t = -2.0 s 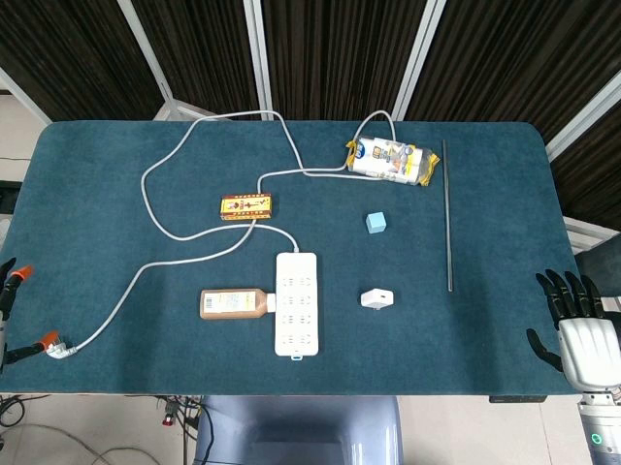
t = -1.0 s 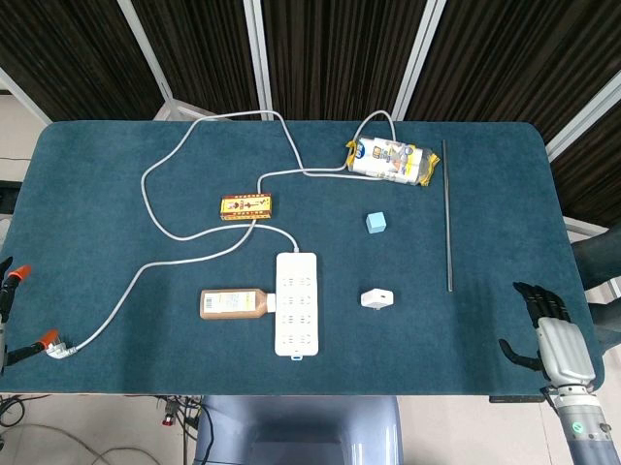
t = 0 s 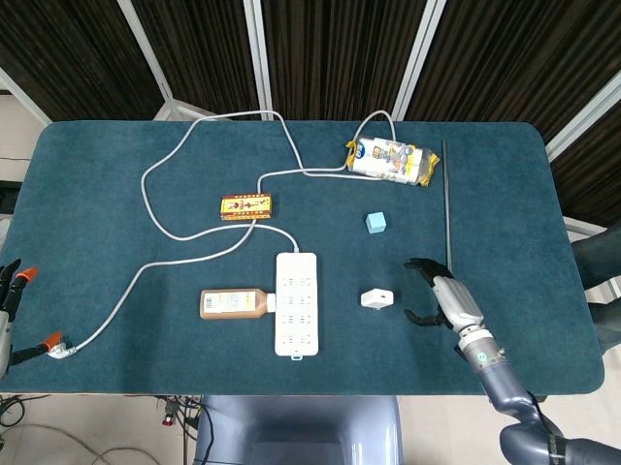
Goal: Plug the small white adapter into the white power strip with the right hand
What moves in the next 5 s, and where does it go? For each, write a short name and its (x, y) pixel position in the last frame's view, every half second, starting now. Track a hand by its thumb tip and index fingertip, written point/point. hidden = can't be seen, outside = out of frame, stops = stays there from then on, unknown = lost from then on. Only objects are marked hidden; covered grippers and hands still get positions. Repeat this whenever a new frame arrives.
small white adapter: (376, 298) (376, 298) (376, 298) (376, 298) (376, 298) (376, 299) (376, 300) (375, 300) (371, 299) (360, 287) (336, 281)
right robot hand: (406, 311)/(405, 264) (393, 310)/(390, 272) (382, 311)/(379, 279) (378, 309)/(376, 282) (376, 309)/(375, 285) (375, 308)/(375, 287) (376, 309)/(377, 288) (375, 310)/(376, 288) (373, 309)/(372, 288) (363, 297)/(363, 275) (338, 291)/(337, 269)

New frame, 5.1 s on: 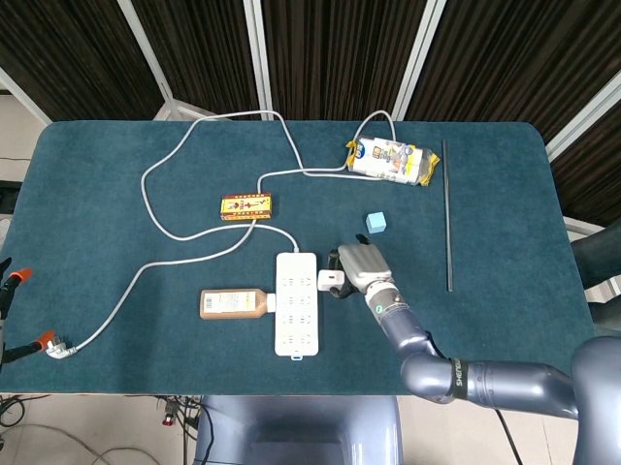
small white adapter: (331, 280) (322, 271) (317, 272) (313, 275) (312, 276) (312, 276) (311, 276) (310, 276) stops
right robot hand: (333, 291)/(331, 268) (323, 282)/(322, 259) (318, 282)/(317, 259) (314, 284)/(314, 262) (313, 285)/(312, 263) (313, 286)/(312, 264) (312, 286)/(311, 264) (311, 286)/(310, 264) stops

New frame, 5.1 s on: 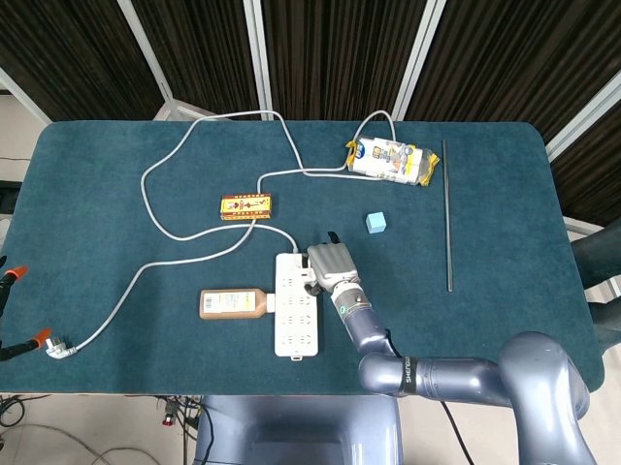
right robot hand: (307, 286)/(305, 264) (307, 287)/(305, 265) (308, 289)/(306, 267) (310, 290)/(306, 268) (313, 290)/(306, 268) (322, 290)/(312, 267) (333, 284)/(323, 258) (345, 265)/(337, 239) (356, 252)/(355, 225) (360, 249)/(368, 242) (367, 236)/(378, 245)

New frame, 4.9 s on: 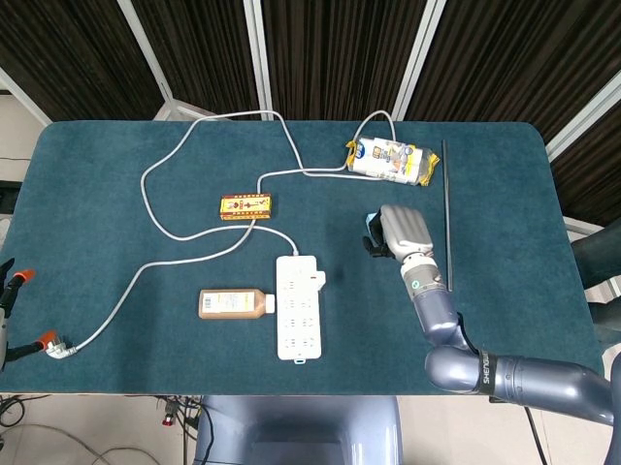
right robot hand: (365, 238)/(378, 243) (354, 253)/(363, 268) (336, 276)/(344, 289) (324, 280)/(331, 288) (314, 275)/(322, 281) (309, 277)/(316, 282) (305, 279)/(312, 284) (304, 281)/(311, 286) (302, 282)/(309, 286) (297, 282)/(304, 286) (295, 281)/(302, 285)

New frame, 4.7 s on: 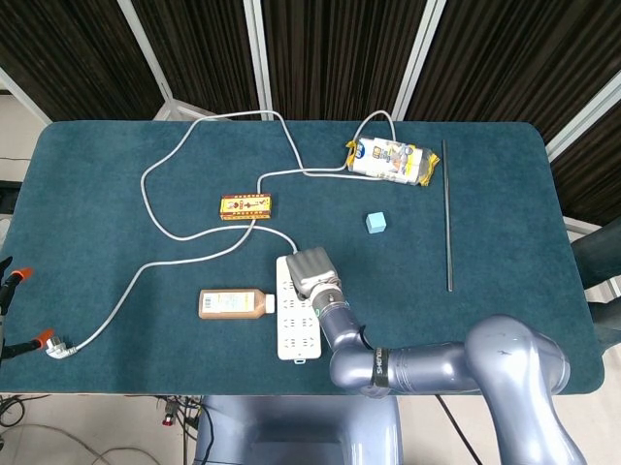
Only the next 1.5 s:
right robot hand: (296, 282)/(303, 286) (295, 281)/(302, 285) (297, 282)/(303, 286) (313, 242)/(321, 252)

